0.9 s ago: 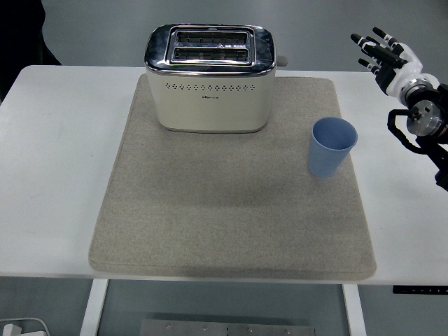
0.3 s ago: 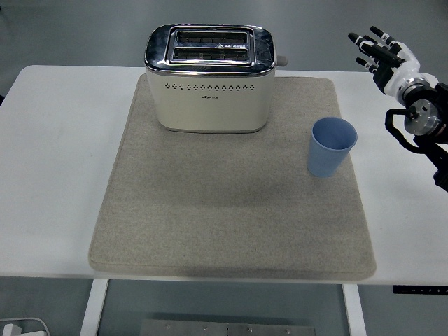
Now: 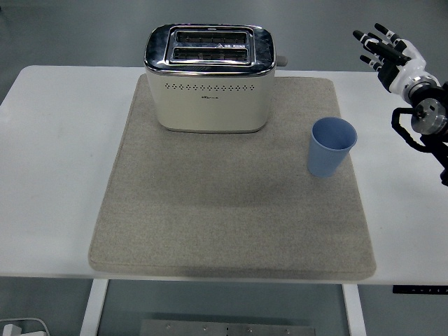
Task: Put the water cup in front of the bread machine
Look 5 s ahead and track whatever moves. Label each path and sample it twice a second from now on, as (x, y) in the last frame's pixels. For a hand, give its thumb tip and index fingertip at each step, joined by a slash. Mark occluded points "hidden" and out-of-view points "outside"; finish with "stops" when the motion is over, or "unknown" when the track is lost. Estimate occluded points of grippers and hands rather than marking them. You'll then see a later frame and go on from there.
blue plastic cup: (331, 147) (331, 147) (331, 147) (331, 147) (331, 147) (331, 147) (331, 147) (331, 146) (329, 142) (303, 137) (256, 131)
black and white robot hand: (354, 33)/(376, 25) (363, 30)/(384, 14) (383, 58)/(399, 30) (386, 122)/(394, 81) (366, 166)/(369, 119) (353, 170)/(357, 126) (335, 171)/(343, 128) (325, 165)/(337, 128) (318, 156)/(333, 123) (293, 149)/(309, 115) (246, 144)/(263, 108)

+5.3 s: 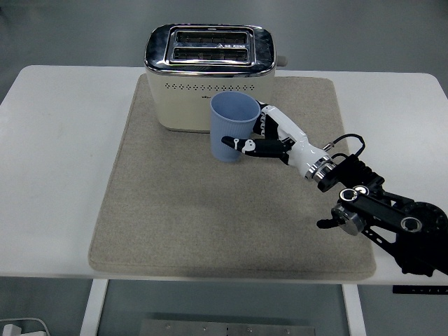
blue plastic cup: (233, 126) (211, 125) (201, 130) (201, 134) (202, 137) stops
black and white robot hand: (223, 139)/(239, 104) (201, 139)/(217, 102) (191, 144)/(206, 107) (192, 149)/(206, 110) (194, 153)/(207, 113) (195, 155)/(200, 106) (195, 151)/(201, 102) (227, 142)/(231, 91) (284, 115)/(295, 66) (343, 69)/(366, 32) (358, 45)/(386, 19)

